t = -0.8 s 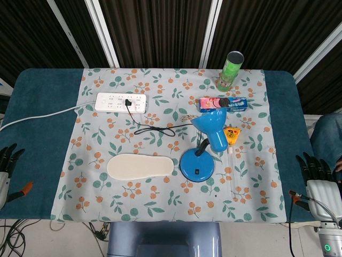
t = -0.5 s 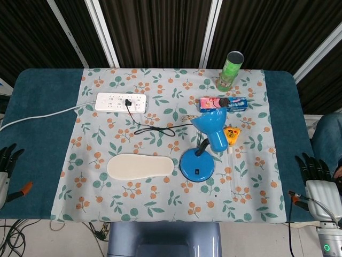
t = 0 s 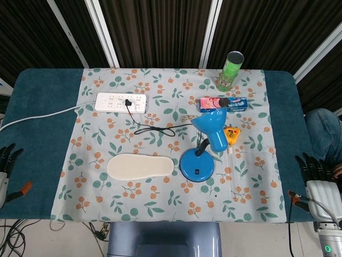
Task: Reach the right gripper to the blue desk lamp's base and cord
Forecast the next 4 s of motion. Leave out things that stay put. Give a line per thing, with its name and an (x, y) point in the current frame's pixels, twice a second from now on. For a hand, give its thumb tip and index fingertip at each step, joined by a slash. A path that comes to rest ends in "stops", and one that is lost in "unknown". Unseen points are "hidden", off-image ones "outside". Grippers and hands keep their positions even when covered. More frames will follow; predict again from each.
left robot hand: (30, 182)/(23, 149) (30, 182)/(22, 149) (28, 181)/(18, 149) (26, 181)/(17, 148) stops
right robot hand: (291, 196)/(296, 156) (287, 200)/(287, 162) (248, 198)/(241, 167) (220, 195)/(211, 169) (210, 194)/(199, 170) (206, 194)/(195, 171) stops

